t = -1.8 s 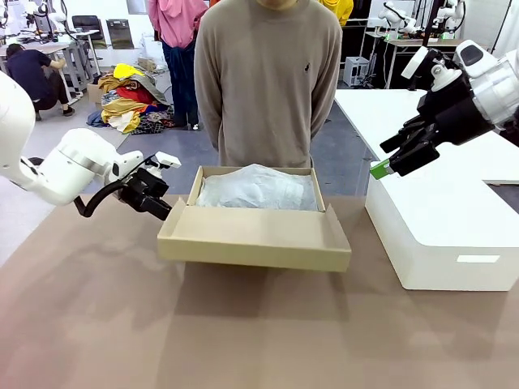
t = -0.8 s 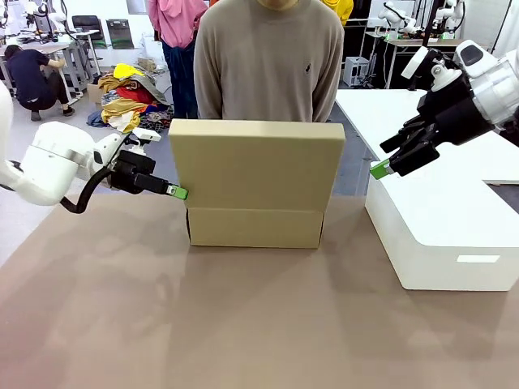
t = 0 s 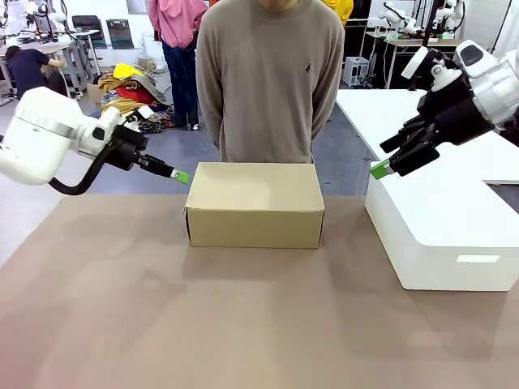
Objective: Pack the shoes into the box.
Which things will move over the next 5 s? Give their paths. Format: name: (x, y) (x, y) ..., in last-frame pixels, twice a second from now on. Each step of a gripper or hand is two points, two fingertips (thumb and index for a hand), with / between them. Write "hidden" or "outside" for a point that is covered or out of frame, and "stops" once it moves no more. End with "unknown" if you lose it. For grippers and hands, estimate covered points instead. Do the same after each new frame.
tan cardboard shoe box: (255, 206) (255, 206) (255, 206) (255, 206) (255, 206) (255, 206) (260, 192) (265, 193) (265, 200) (263, 207) (262, 210)
hand on the left: outside outside outside outside (186, 153)/(187, 160) (193, 173)/(187, 191) (199, 162)/(191, 186) (202, 165)/(195, 187) (215, 168)/(209, 184) (230, 170)/(224, 179) outside
hand on the right: outside outside outside (321, 182)/(324, 188) (324, 161)/(326, 166) (319, 175)/(325, 194) (317, 166)/(328, 185) (320, 164)/(334, 181) (325, 169)/(334, 182) (329, 175)/(333, 183) outside
robot's left gripper: (188, 179)/(188, 179) (184, 180)/(184, 180) (185, 180)/(185, 180) (185, 181)/(185, 180) (166, 181)/(168, 176) (132, 195)/(136, 180) (119, 205)/(119, 188) (116, 218)/(116, 199) stops
robot's right gripper: (383, 150)/(374, 173) (383, 150)/(374, 173) (383, 150)/(374, 173) (383, 150)/(374, 173) (383, 150)/(374, 173) (374, 156)/(368, 170) (348, 155)/(347, 157) (331, 152)/(331, 152) (332, 152)/(332, 152) (329, 153)/(329, 153) (300, 162)/(300, 163)

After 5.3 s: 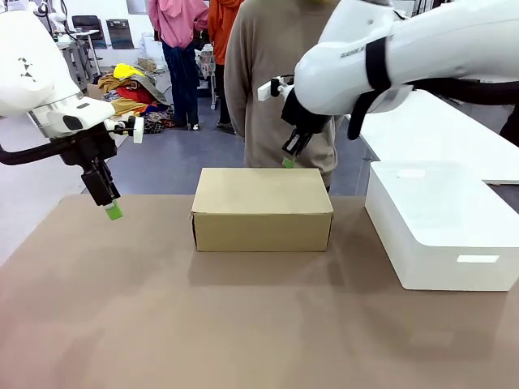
robot's right gripper: (286, 166)/(286, 166) (273, 181)/(273, 181) (272, 189)/(272, 189) (271, 174)/(271, 174) (274, 191)/(274, 191) (271, 180)/(271, 180) (282, 166)/(282, 166) (288, 170)/(288, 170) (302, 168)/(302, 168) (340, 192)/(339, 194) (362, 202)/(353, 217)

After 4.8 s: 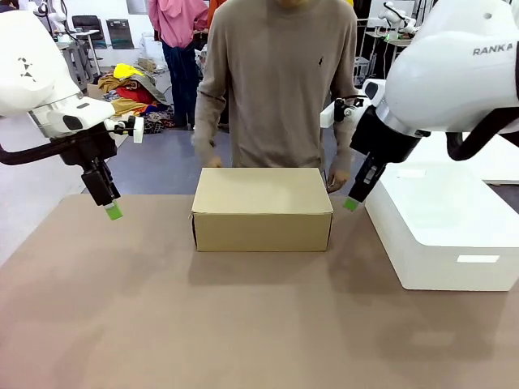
tan cardboard shoe box: (262, 210) (262, 210) (262, 209) (290, 146) (410, 83) (415, 123) hidden hidden hidden hidden hidden
hand on the left: (219, 169)/(213, 177) (203, 180)/(195, 204) (200, 181)/(192, 207) (218, 137)/(222, 160) (383, 62)/(400, 92) (389, 121)/(399, 139) outside (307, 161)/(300, 169) (272, 177)/(265, 180) (309, 190)/(302, 195) outside
hand on the right: (328, 183)/(328, 191) (326, 182)/(333, 206) (320, 178)/(332, 201) (337, 114)/(357, 134) (403, 53)/(425, 65) (392, 100)/(407, 107) (399, 86)/(409, 96) (355, 122)/(362, 127) outside outside outside
robot's right gripper: (355, 198)/(350, 208) (369, 209)/(357, 230) (371, 212)/(356, 236) stops

